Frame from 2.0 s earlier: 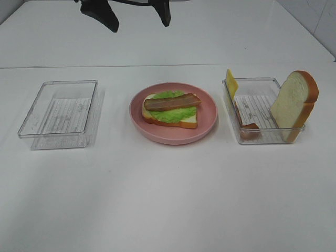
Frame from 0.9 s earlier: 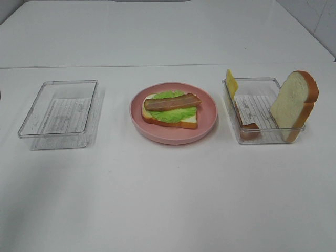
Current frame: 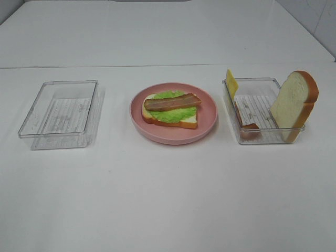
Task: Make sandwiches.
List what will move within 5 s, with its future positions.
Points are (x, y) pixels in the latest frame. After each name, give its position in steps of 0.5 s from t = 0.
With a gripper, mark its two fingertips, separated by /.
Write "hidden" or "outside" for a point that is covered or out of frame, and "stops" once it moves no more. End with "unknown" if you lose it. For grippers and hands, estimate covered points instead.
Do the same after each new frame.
right gripper: outside outside outside outside outside outside outside outside outside (289, 91)/(326, 74) (237, 100)/(284, 83)

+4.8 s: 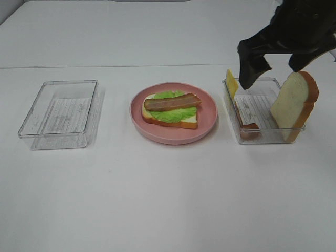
bacon strip: (245, 124) (245, 124) (245, 122) (244, 108) (229, 88) (175, 73) (139, 100) (171, 97) (177, 103) stops
right gripper: (245, 89)/(295, 71) (227, 115)/(267, 100) (228, 120)/(255, 110) (237, 101)/(251, 95) (230, 76)/(233, 74) (176, 61)/(179, 59) (143, 88)/(146, 86) (180, 87)/(184, 84) (171, 104)/(203, 87) (188, 65)/(226, 47) (206, 33)/(249, 15)

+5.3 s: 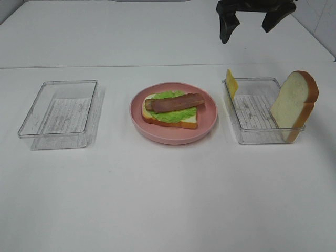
yellow cheese slice: (231, 88) (231, 88) (231, 88) (231, 88) (223, 65) (196, 55) (156, 83) (155, 103) (164, 106) (166, 101) (168, 103)
right gripper: (224, 43)/(266, 32) (216, 70)/(255, 61) (211, 93)/(245, 86) (224, 91)/(235, 87) (222, 65)/(226, 63) (197, 53)/(200, 51) (157, 81)/(160, 79) (160, 102)/(163, 100) (171, 102)/(174, 100) (174, 97)/(177, 95) (169, 100)/(184, 91)

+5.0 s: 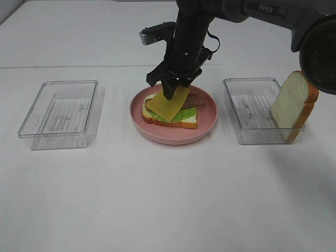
white bread slice: (294, 106) (294, 106) (294, 106) (294, 106) (294, 106) (293, 104) (287, 92) (219, 65) (185, 74) (170, 88) (165, 99)
right gripper: (169, 100)/(184, 91) (173, 88)/(202, 69) (201, 26)/(237, 5) (245, 53)/(285, 40) (290, 79)/(332, 76) (284, 95)/(314, 88) (285, 82)/(299, 78) (219, 56)/(232, 55) (186, 64)/(198, 65) (172, 78)/(183, 81) (163, 85)/(187, 92)

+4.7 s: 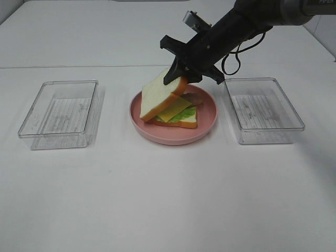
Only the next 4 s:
white bread slice: (163, 95) (166, 102) stops
right gripper: (165, 85)/(176, 88) (161, 85)/(197, 95) (201, 75)/(242, 72) (245, 68)/(291, 51) outside outside outside outside outside

